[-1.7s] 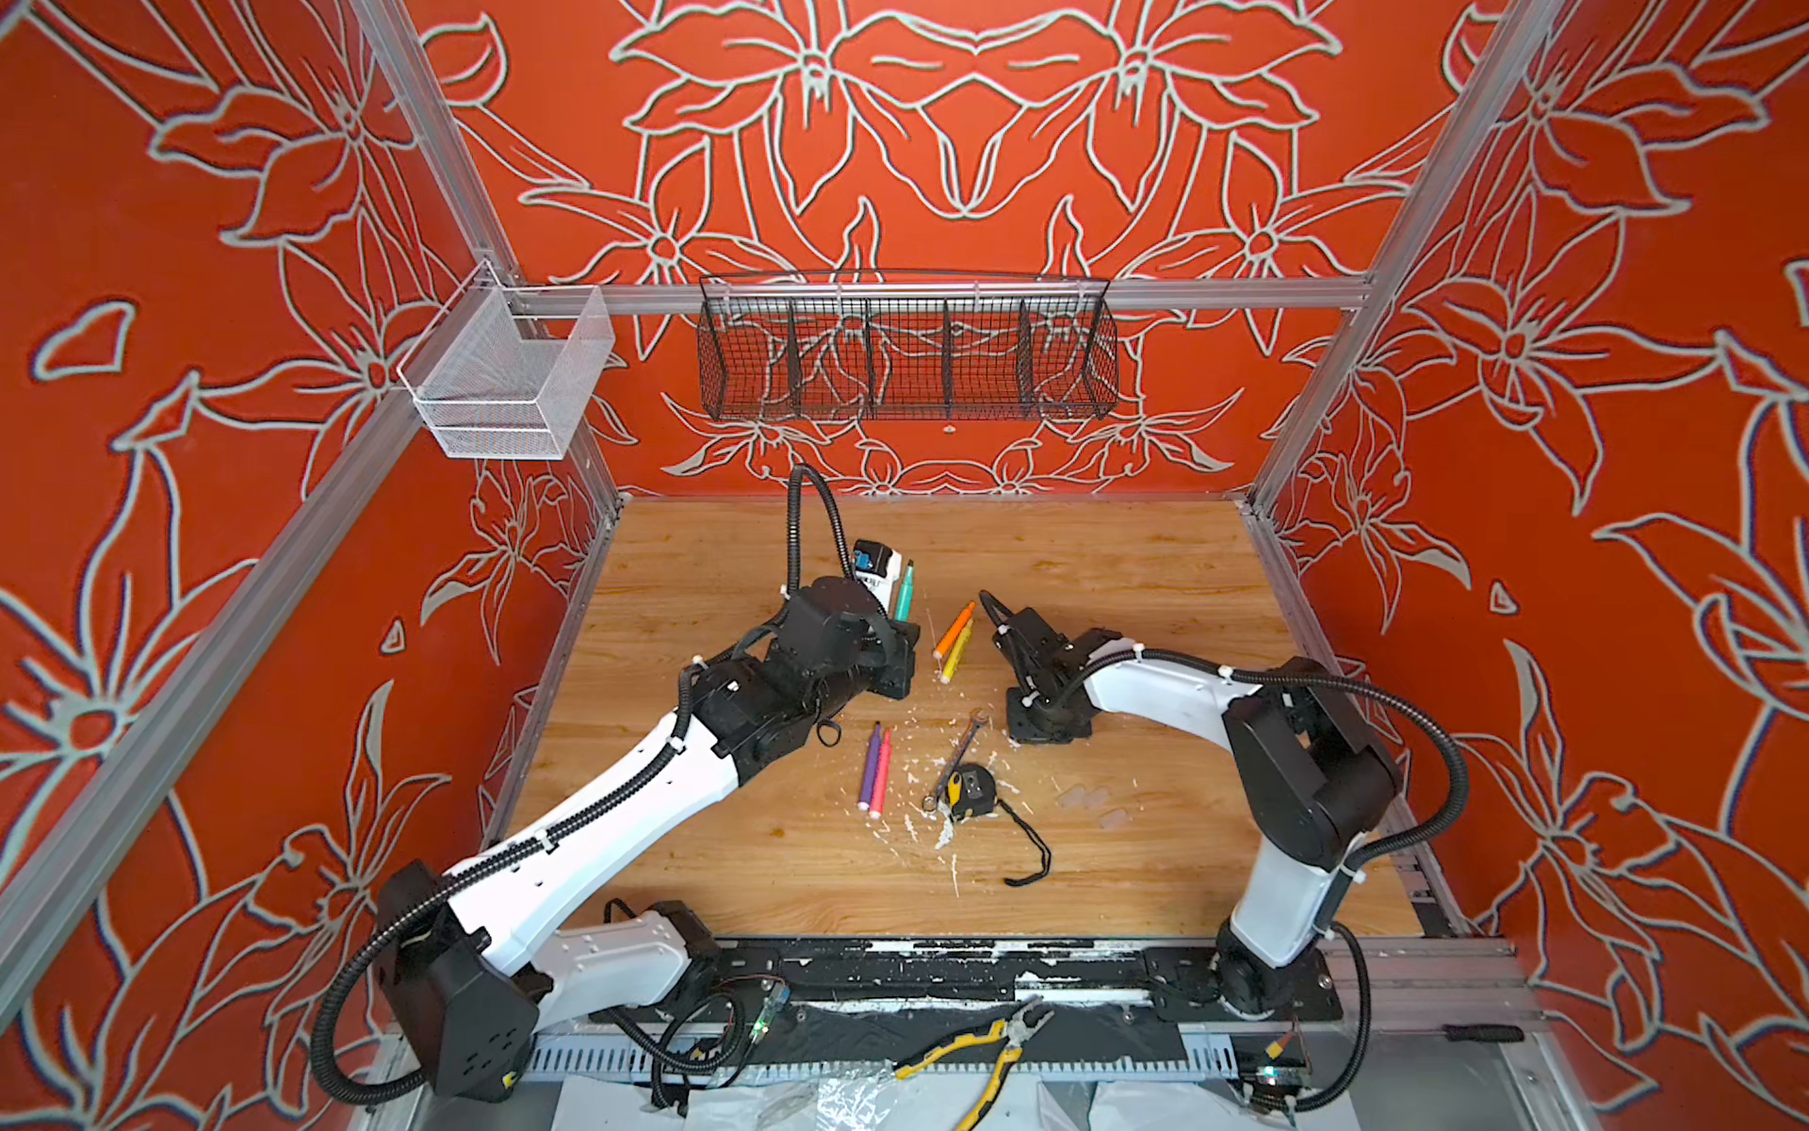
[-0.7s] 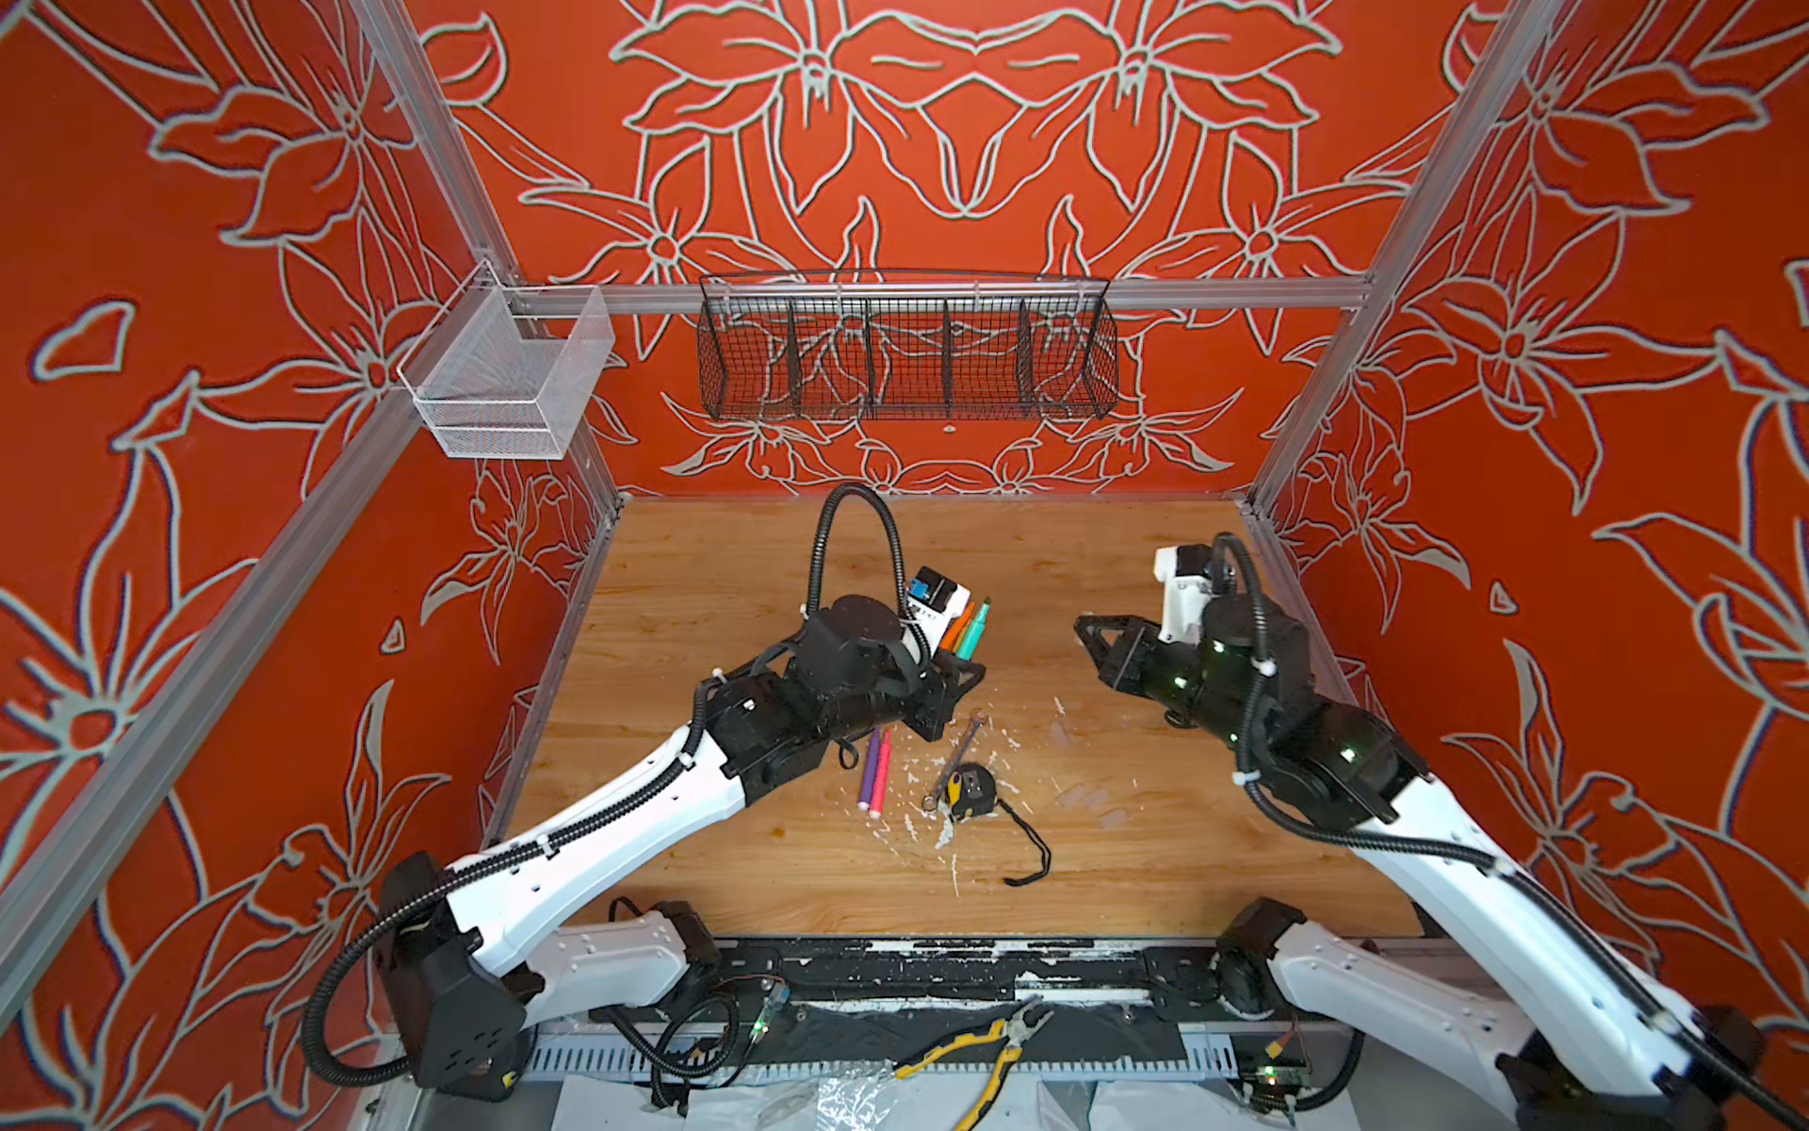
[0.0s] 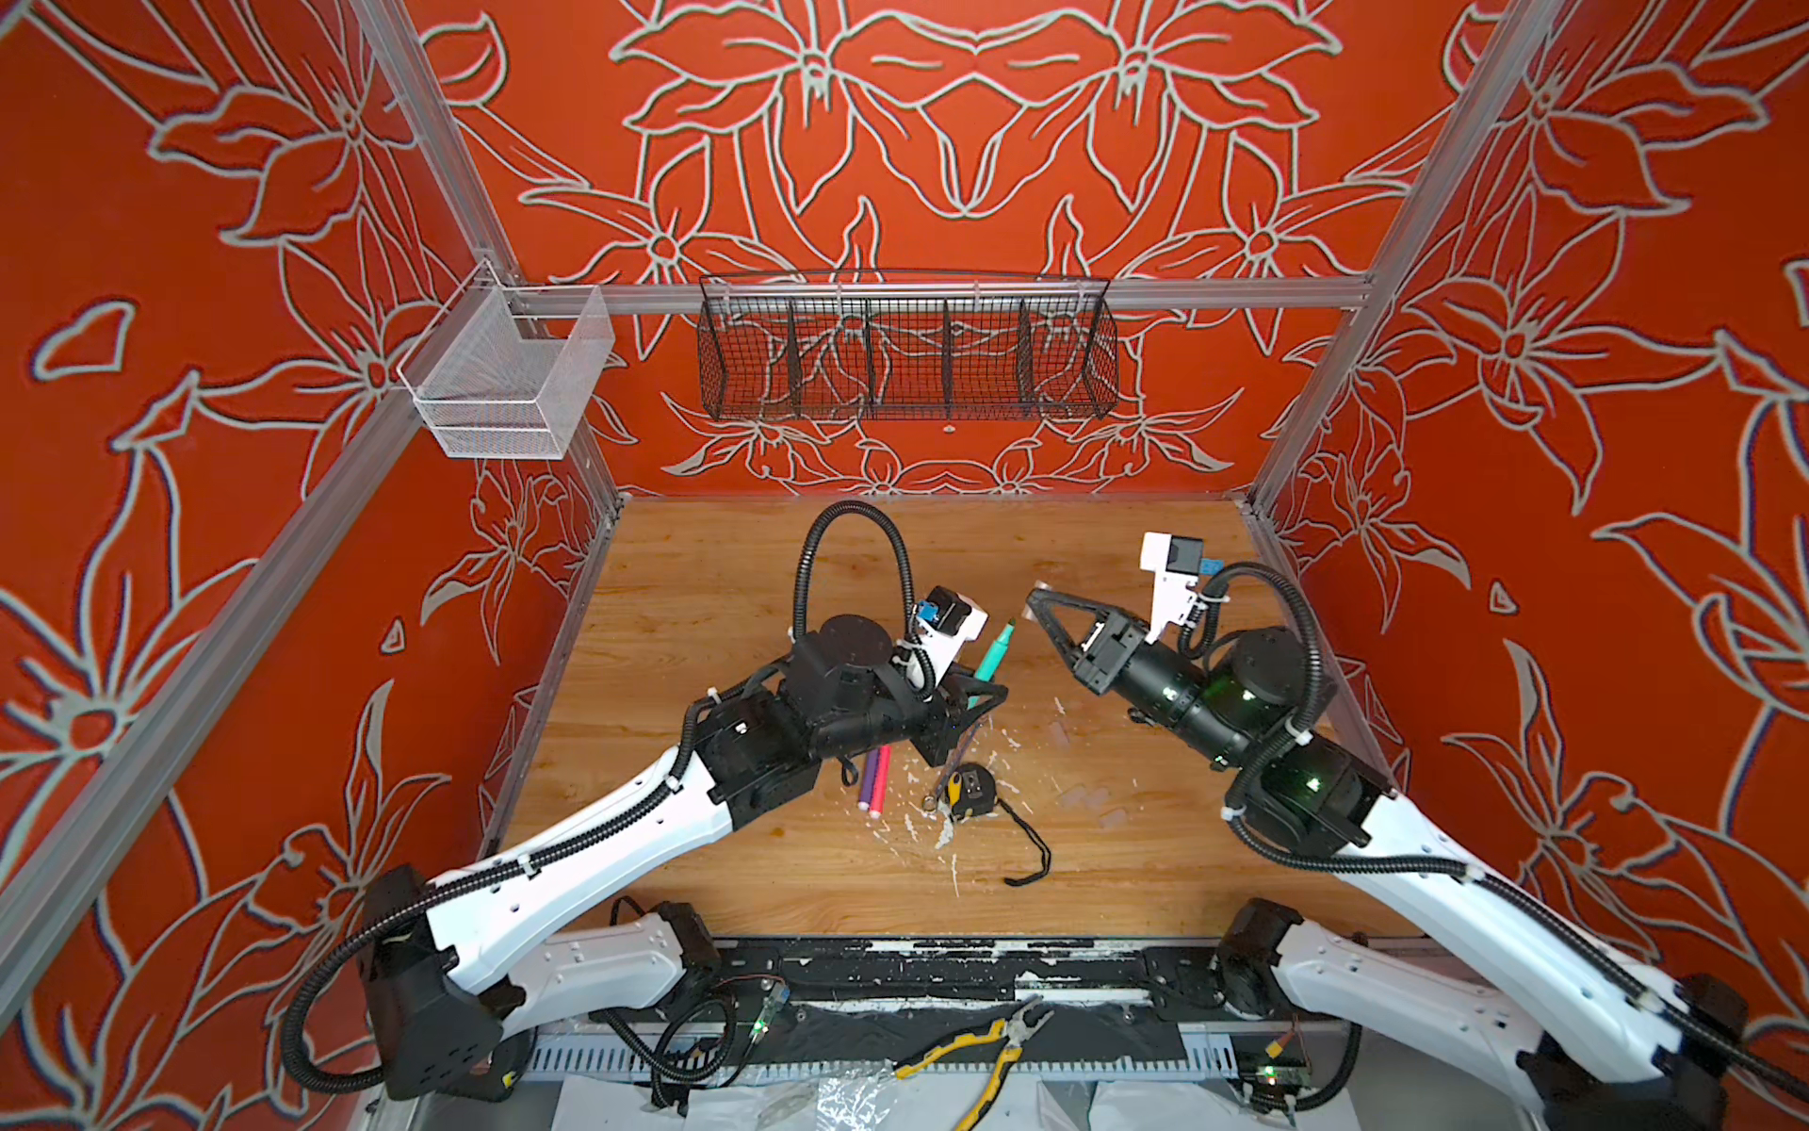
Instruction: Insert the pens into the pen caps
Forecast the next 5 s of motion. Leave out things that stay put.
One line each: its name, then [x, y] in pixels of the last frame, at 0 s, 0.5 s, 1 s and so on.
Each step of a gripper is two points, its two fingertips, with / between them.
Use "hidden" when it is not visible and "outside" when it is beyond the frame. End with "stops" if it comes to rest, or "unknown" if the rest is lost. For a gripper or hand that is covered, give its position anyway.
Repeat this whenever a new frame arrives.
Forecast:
translucent pen cap: [1037, 594] [1028, 590] [1019, 587] [1015, 585] [1011, 593] [1002, 609] [1003, 616] [1006, 619] [1020, 639] stops
robot's right gripper: [1032, 595]/[1036, 596] [1017, 597]/[1022, 597] [1008, 587]/[1014, 587] [1010, 585]/[1016, 584] [1004, 592]/[1010, 592] [992, 613]/[997, 612] [982, 643]/[998, 636] [1034, 642]/[1057, 631] [1014, 622]/[1036, 617] [1005, 616]/[1012, 615] [1007, 617]/[1014, 615]

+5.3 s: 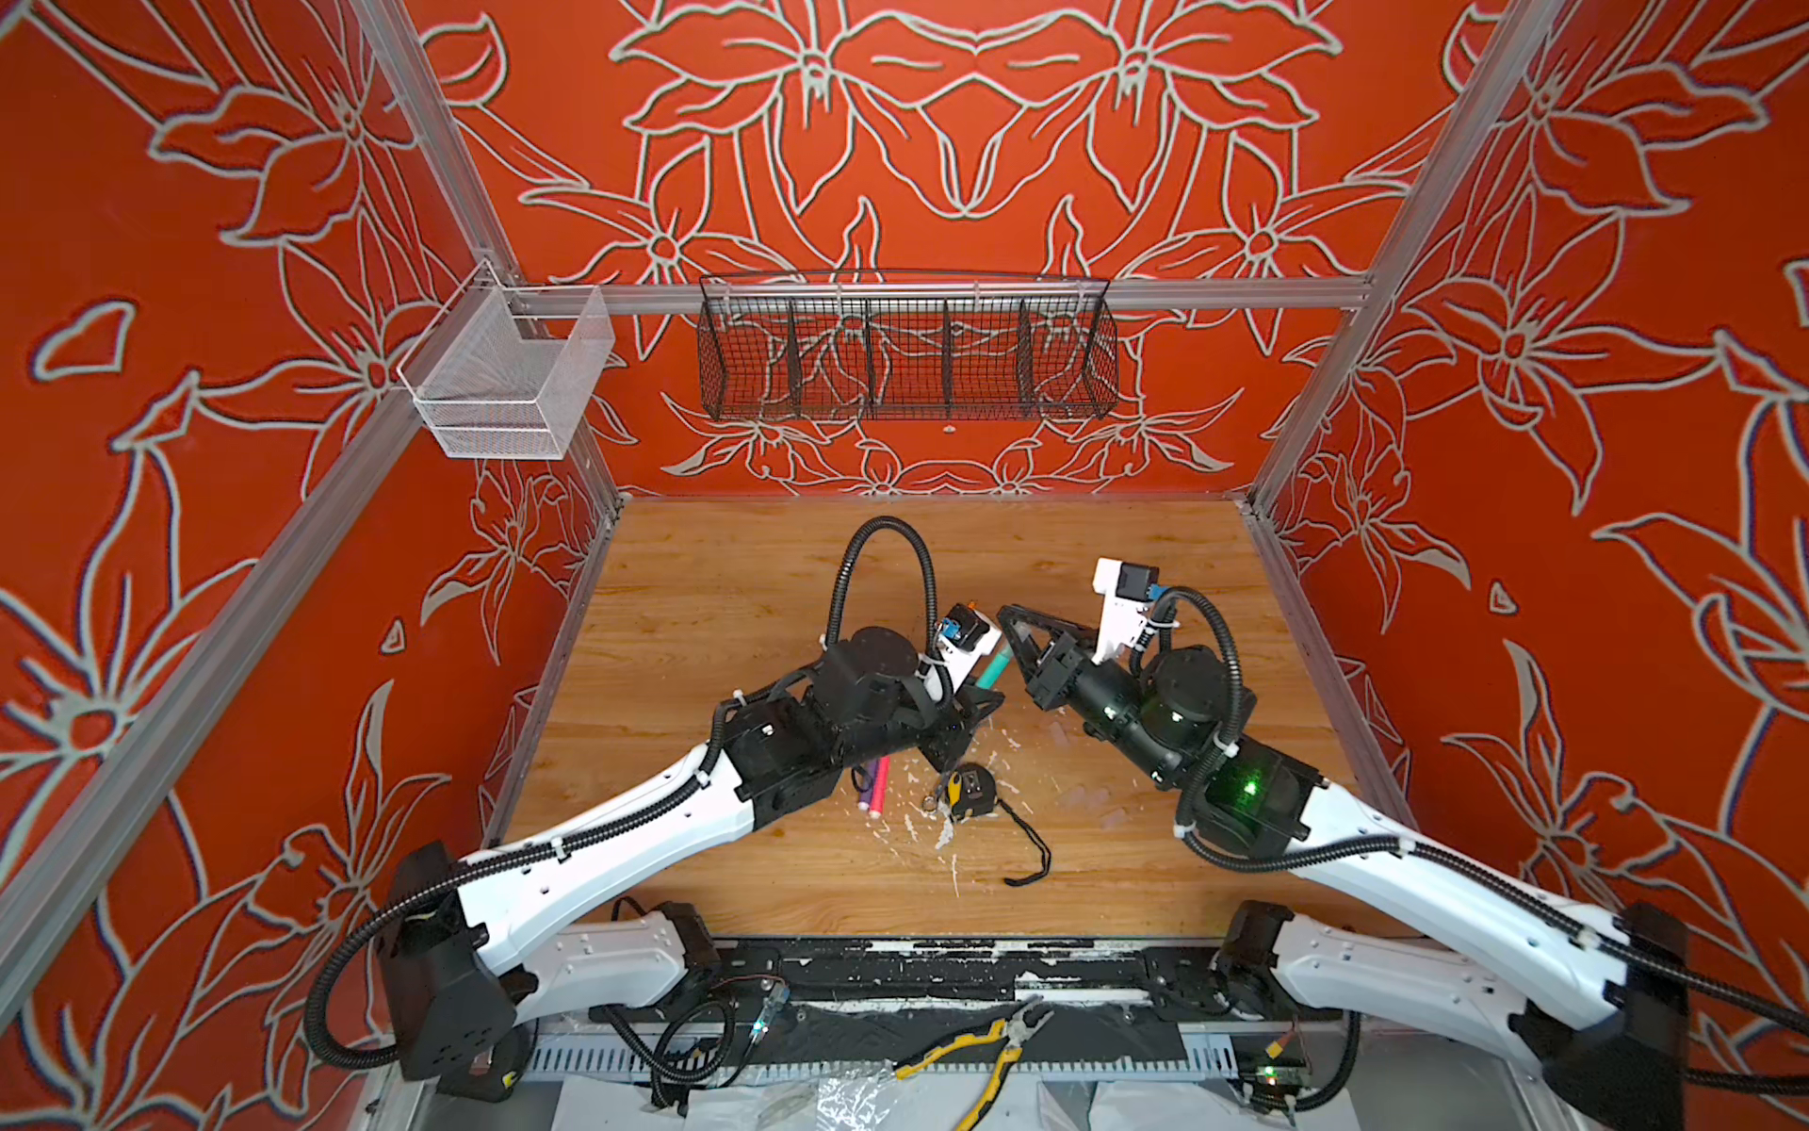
teal pen: [989, 676] [975, 690] [954, 701] [934, 707] [927, 689] [913, 666] [820, 656] hidden hidden hidden hidden
translucent pen cap: [1009, 642] [994, 655] [972, 669] [951, 678] [945, 654] [932, 624] [814, 616] hidden hidden hidden hidden
robot's left gripper: [990, 685]/[996, 691] [979, 705]/[985, 711] [959, 717]/[965, 723] [936, 717]/[942, 722] [933, 688]/[939, 694] [911, 622]/[918, 627] [816, 691]/[824, 691] [784, 729]/[791, 726] [800, 710]/[807, 708] [810, 681]/[816, 679] [806, 677]/[827, 672]
robot's right gripper: [996, 618]/[1004, 617] [989, 643]/[996, 642] [967, 657]/[974, 657] [940, 661]/[947, 661] [934, 638]/[941, 638] [924, 678]/[941, 675] [960, 663]/[1011, 645] [1005, 661]/[1068, 638] [1048, 650]/[1119, 632] [1040, 680]/[1107, 653] [1041, 675]/[1112, 648]

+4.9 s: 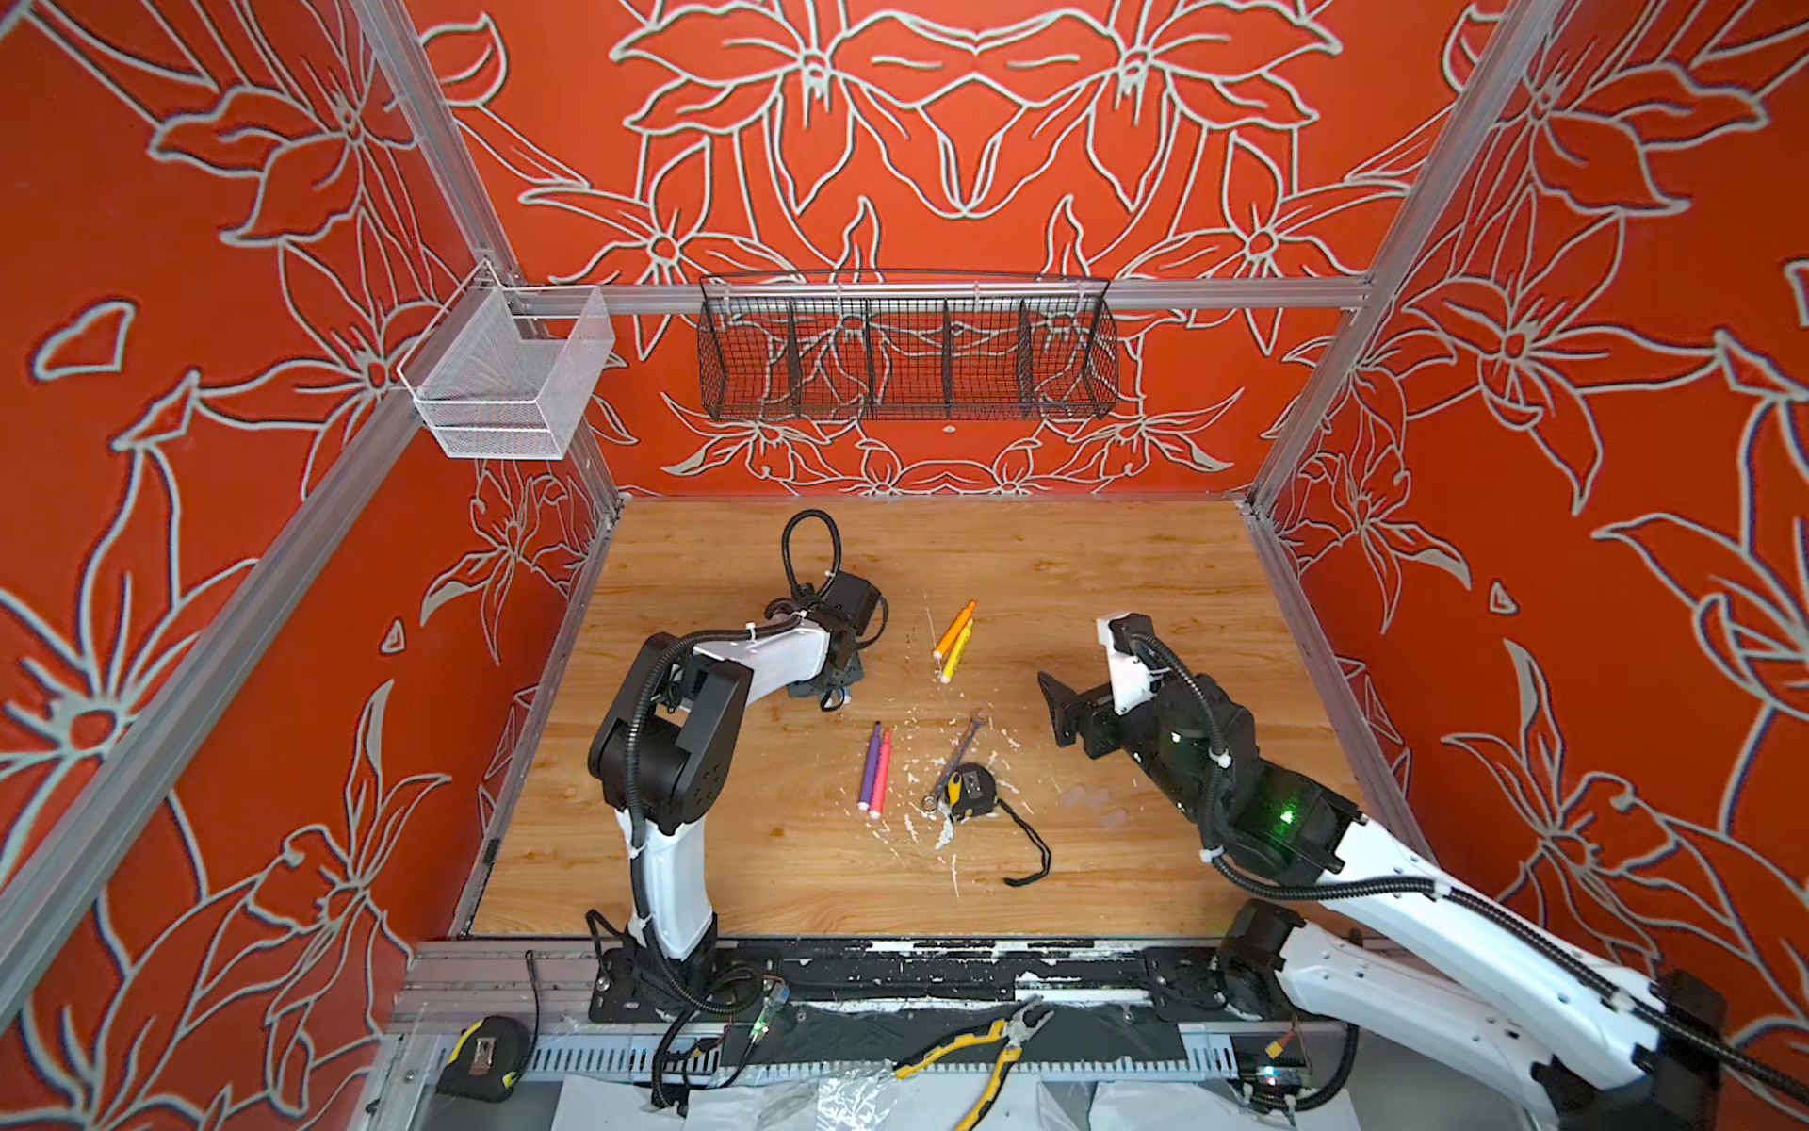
purple pen: [868, 766] [868, 766] hidden hidden hidden hidden hidden [944, 599] [961, 610] [986, 628] [999, 642]
pink pen: [882, 775] [882, 775] [882, 775] hidden hidden [933, 772] stops
robot's left gripper: [807, 677]/[827, 671] [826, 693]/[850, 691] [842, 769]/[870, 773] [859, 791]/[880, 794] [858, 784]/[876, 787] [867, 776]/[880, 779] [871, 757]/[878, 758] [927, 605]/[933, 606] [948, 643]/[953, 646] [974, 656]/[978, 660] [985, 669]/[990, 673]
robot's right gripper: [1041, 675]/[1112, 648] [1050, 669]/[1124, 643] [1060, 666]/[1134, 642] [1058, 667]/[1133, 644] [1059, 666]/[1134, 643] [1060, 666]/[1134, 643] [1059, 661]/[1134, 640] [1045, 656]/[1111, 644] [1000, 660]/[1033, 647] [979, 647]/[1001, 634] [984, 634]/[1000, 626]

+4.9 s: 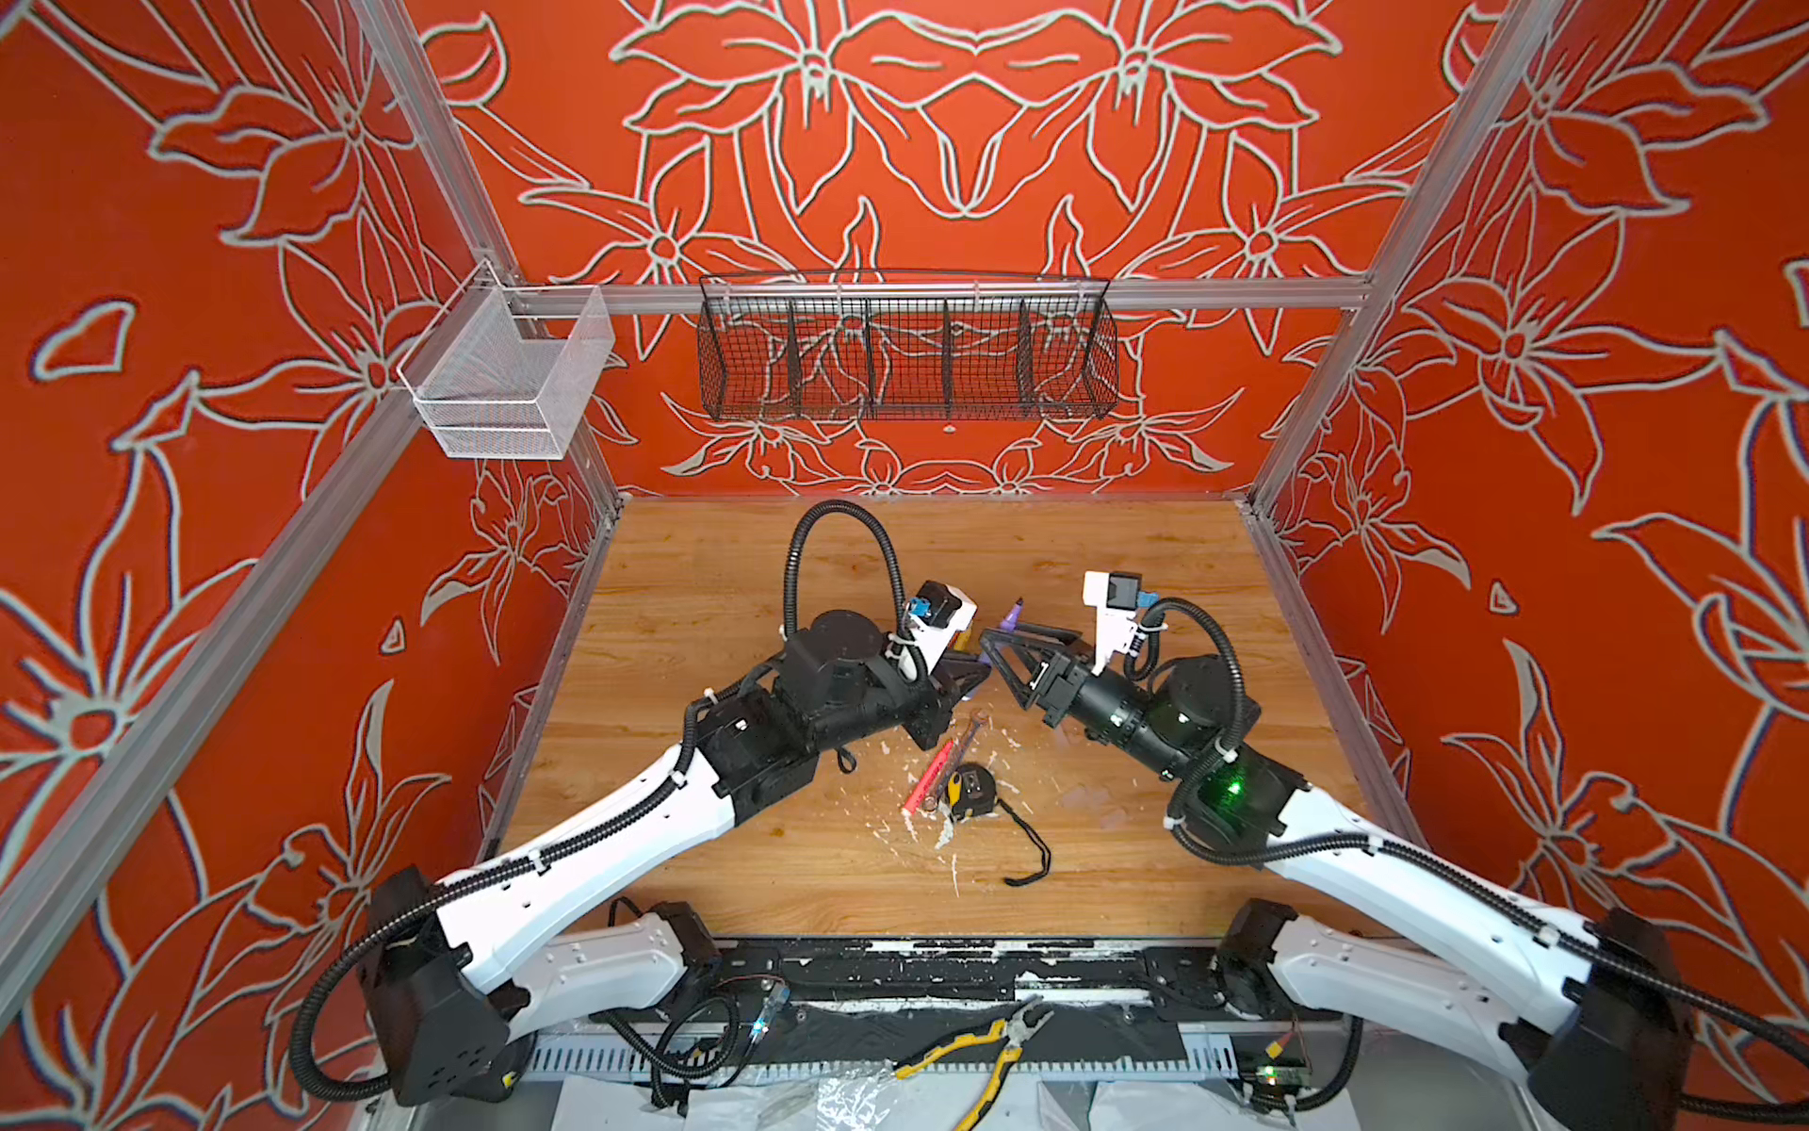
purple pen: [998, 639] [1003, 653] [1002, 655] [1000, 656] [995, 658] [992, 659] [950, 612] [905, 591] [916, 590] [924, 594] [910, 588]
robot's left gripper: [982, 665]/[986, 670] [991, 675]/[995, 680] [984, 667]/[1001, 687] [984, 667]/[1002, 689] [985, 670]/[1003, 692] [988, 673]/[998, 685] [969, 650]/[975, 656] [900, 614]/[908, 616] [918, 616]/[926, 618] stops
robot's right gripper: [983, 636]/[999, 626] [993, 629]/[999, 627] [972, 647]/[978, 644] [992, 635]/[998, 632] [983, 637]/[990, 634] [980, 636]/[985, 634] [994, 648]/[1021, 643] [1031, 642]/[1076, 642] [1047, 701]/[1079, 698] [1043, 720]/[1072, 718] [1044, 734]/[1067, 731]

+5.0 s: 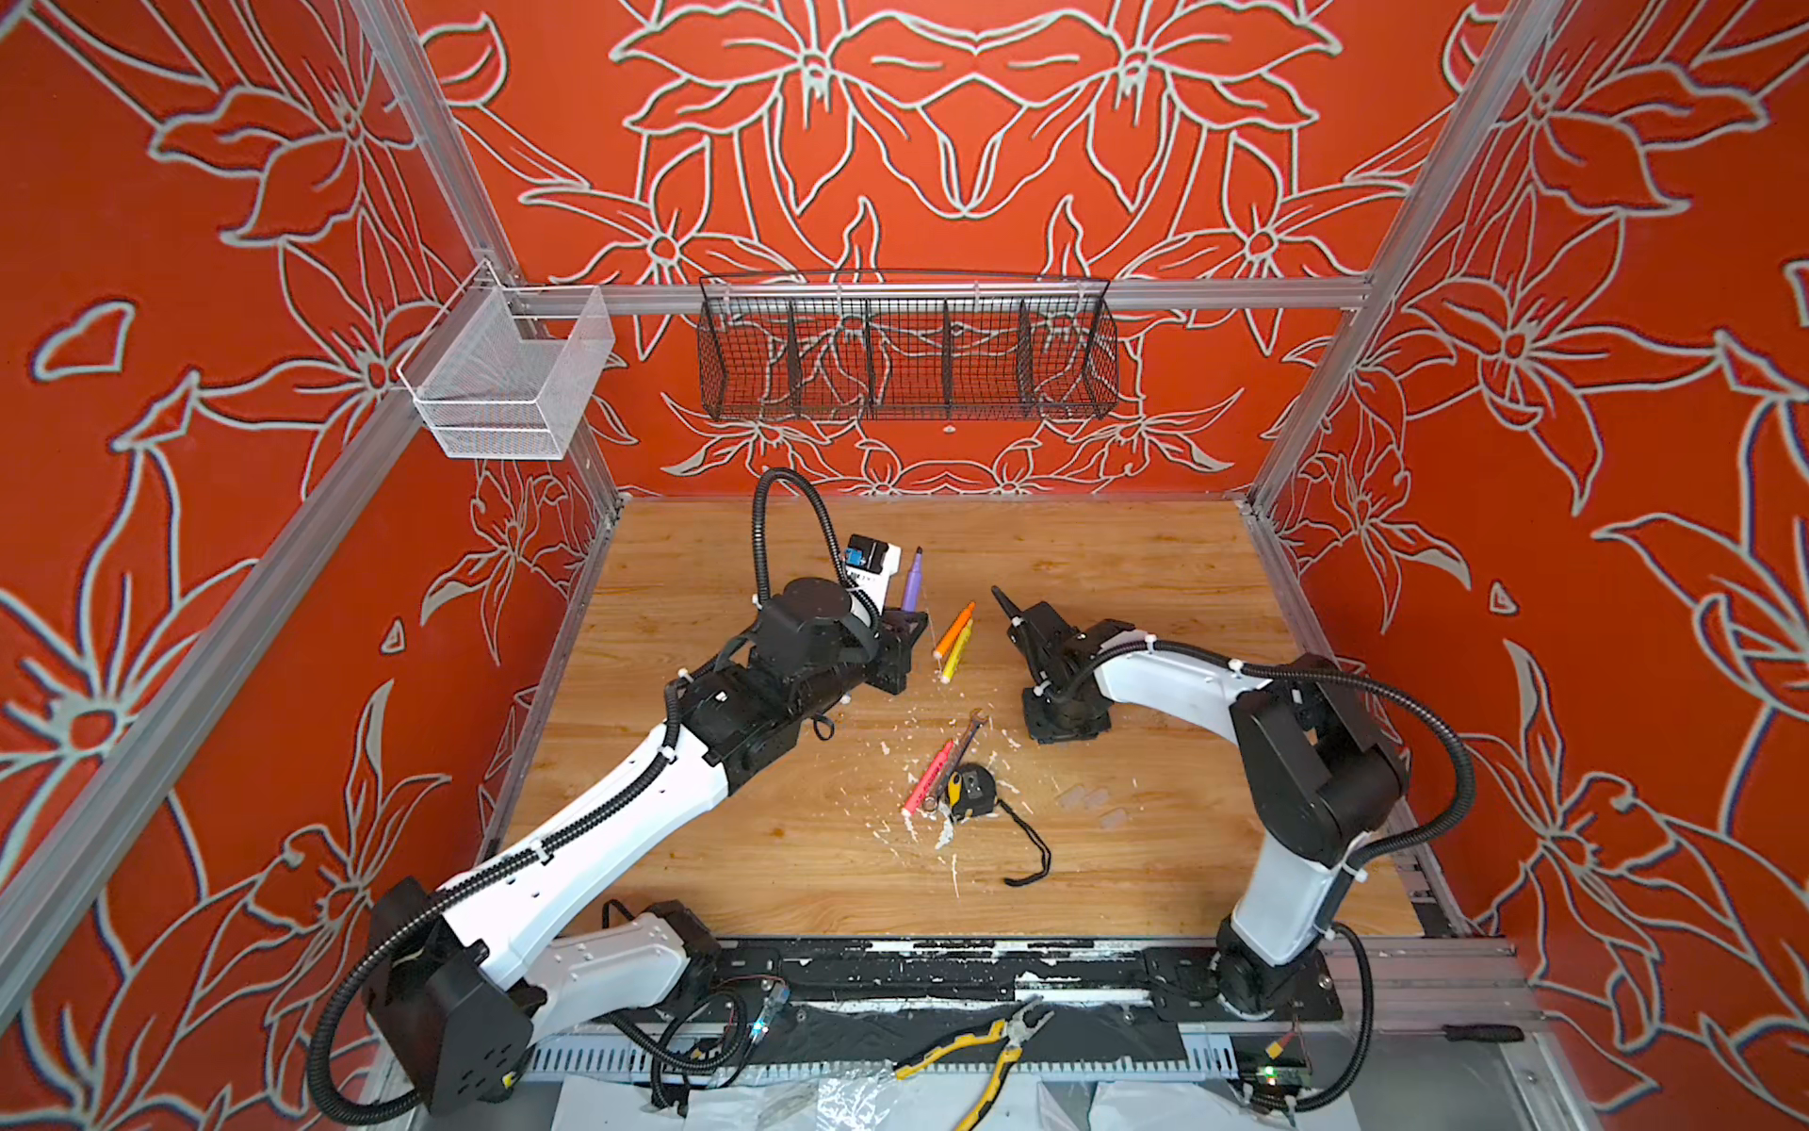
purple pen: [910, 588] [910, 588] [925, 596] [941, 603] [988, 632] [1050, 668] [1071, 677] [1070, 674] [1062, 668] [1050, 669] [1040, 670]
translucent pinkish pen cap: hidden hidden hidden hidden [1117, 611] [1123, 607] [1114, 607] [1101, 610] [1088, 608] [1074, 615] [1062, 623]
robot's left gripper: [916, 616]/[923, 619] [915, 616]/[922, 618] [920, 621]/[928, 624] [939, 624]/[945, 628] [993, 663]/[999, 668] [1056, 687]/[1062, 691] [1081, 710]/[1086, 715] [1072, 702]/[1079, 707] [1066, 696]/[1072, 700] [1051, 692]/[1057, 696] [1043, 690]/[1050, 694]
robot's right gripper: [1044, 734]/[1067, 731] [1046, 736]/[1068, 734] [1052, 738]/[1064, 737] [1058, 699]/[1070, 700] [1093, 598]/[1104, 601] [1120, 609]/[1128, 609] [1109, 610]/[1116, 611] [1091, 613]/[1098, 613] [1078, 612]/[1085, 611] [1066, 618]/[1071, 618] [1050, 630]/[1055, 629]

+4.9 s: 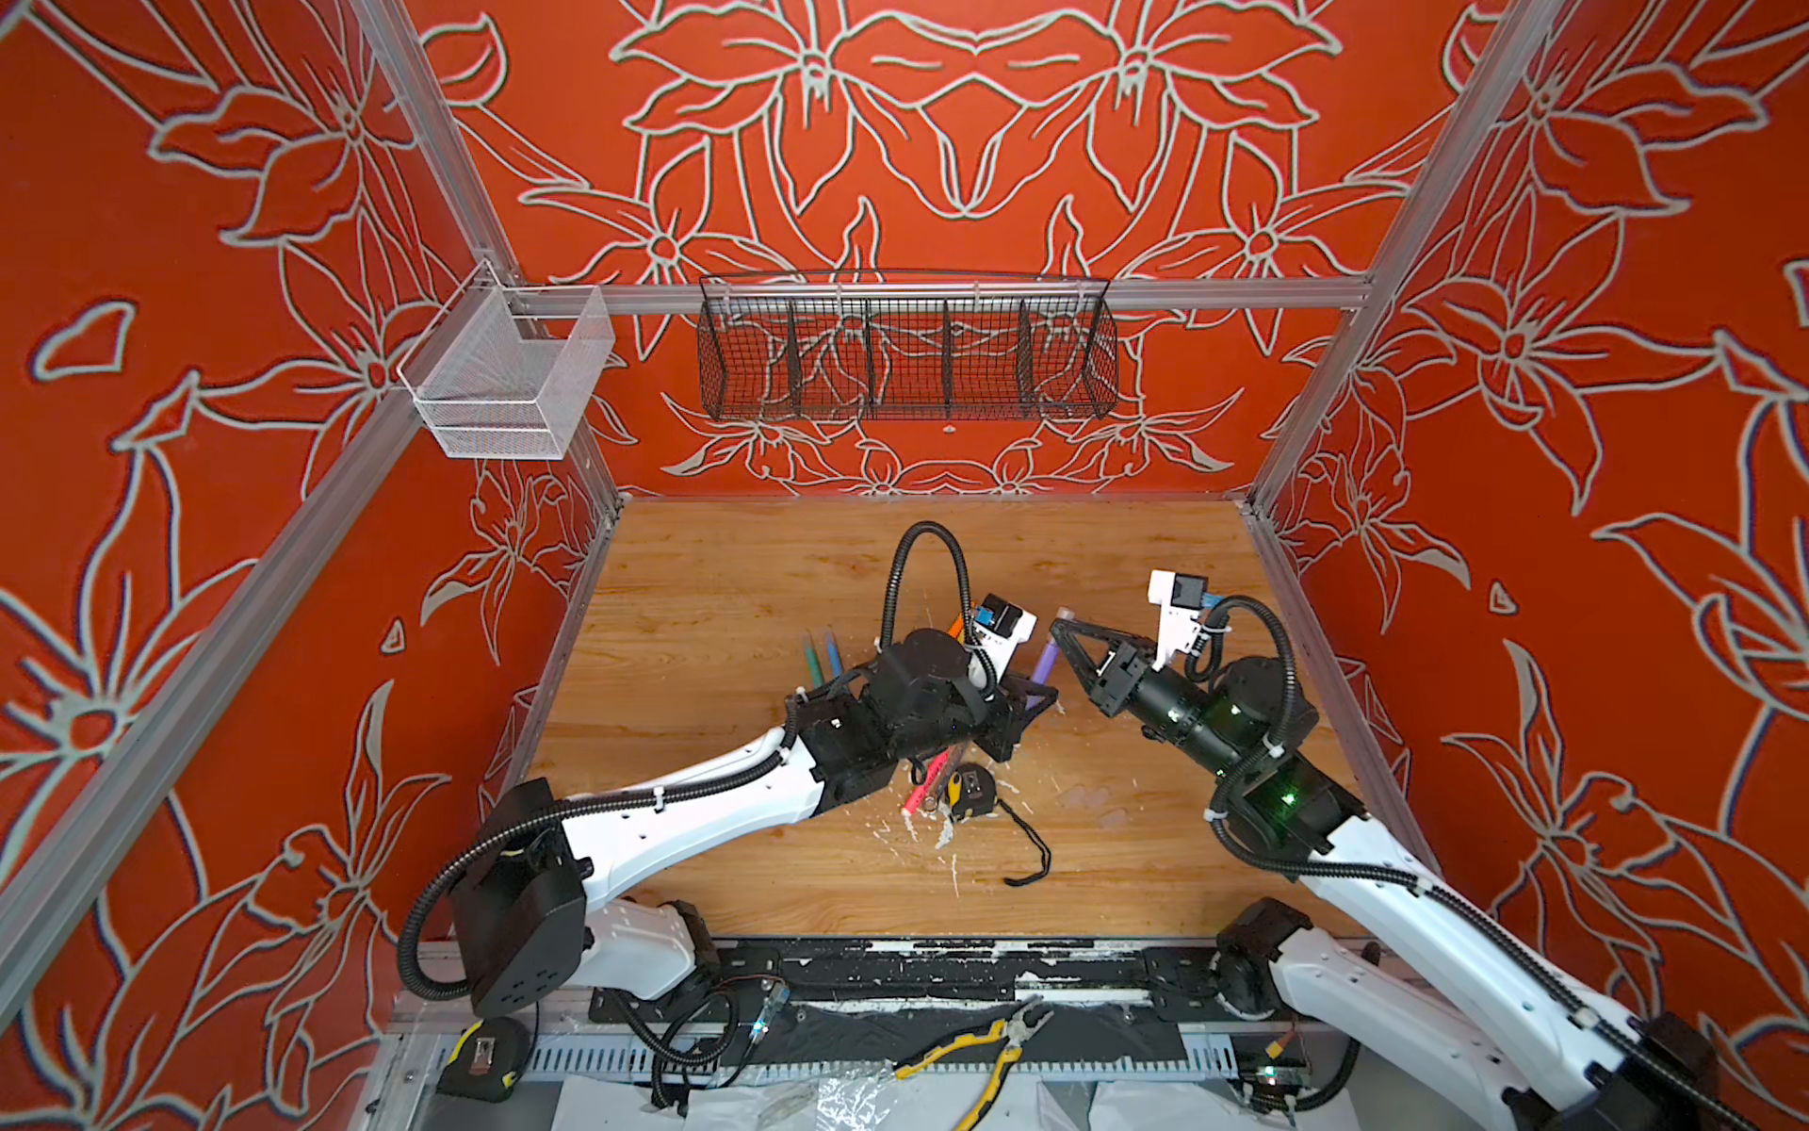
purple pen: [1040, 670] [1037, 667] [1046, 681] [1053, 697] [1053, 704] [1060, 687] [1071, 659] [1067, 636] [1017, 608] [944, 580] hidden
translucent pinkish pen cap: [1063, 622] [1057, 625] [1071, 650] [1081, 672] [1081, 679] [1088, 662] [1098, 633] [1092, 611] [1033, 580] [950, 546] hidden
robot's left gripper: [1046, 689]/[1052, 694] [1041, 685]/[1047, 690] [1038, 695]/[1043, 703] [1047, 712]/[1051, 720] [1051, 720]/[1055, 728] [1053, 698]/[1058, 705] [1066, 662]/[1072, 669] [1060, 647]/[1066, 653] [1044, 648]/[1050, 655] [917, 656]/[924, 658] [903, 666]/[910, 667]
robot's right gripper: [1052, 627]/[1057, 626] [1055, 644]/[1078, 637] [1089, 644]/[1113, 635] [1077, 646]/[1096, 641] [1071, 648]/[1077, 646] [1069, 630]/[1074, 628] [1088, 596]/[1093, 595] [1081, 582]/[1086, 582] [1067, 586]/[1074, 586] [1068, 660]/[1122, 662] [1092, 675]/[1154, 676]

